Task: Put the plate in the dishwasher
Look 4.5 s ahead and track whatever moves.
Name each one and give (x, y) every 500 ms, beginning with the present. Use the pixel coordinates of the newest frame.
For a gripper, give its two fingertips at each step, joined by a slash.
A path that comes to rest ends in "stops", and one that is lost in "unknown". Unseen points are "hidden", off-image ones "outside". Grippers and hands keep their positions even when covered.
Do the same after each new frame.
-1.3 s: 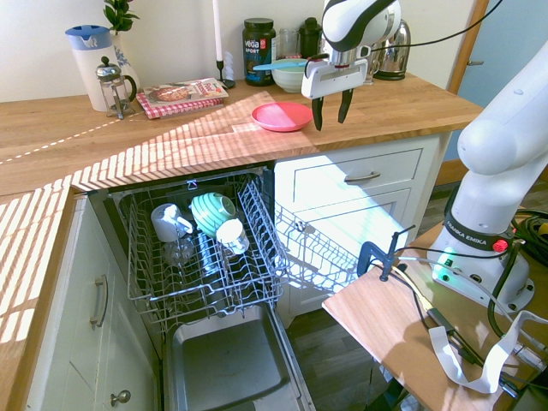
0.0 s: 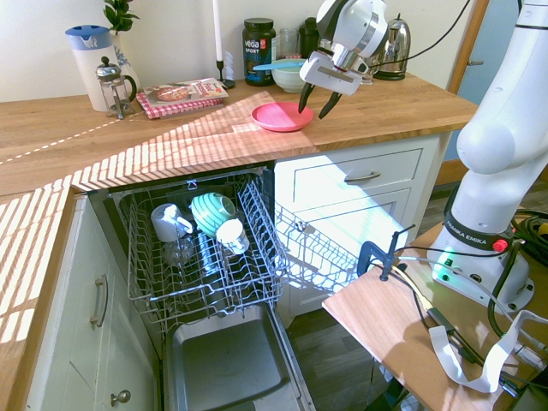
pink plate: (282, 116) (281, 116) (280, 116) (257, 95) (233, 74) (215, 81) (206, 146) (198, 211) (195, 248) (190, 257)
robot gripper: (300, 113)/(320, 118) (300, 115)/(315, 119) (300, 117)/(309, 119) (278, 89)/(285, 89) (257, 60)/(262, 58) (233, 64)/(236, 61) (207, 132)/(207, 132) (180, 200)/(178, 203) (172, 238)/(170, 242) (173, 240)/(170, 258)

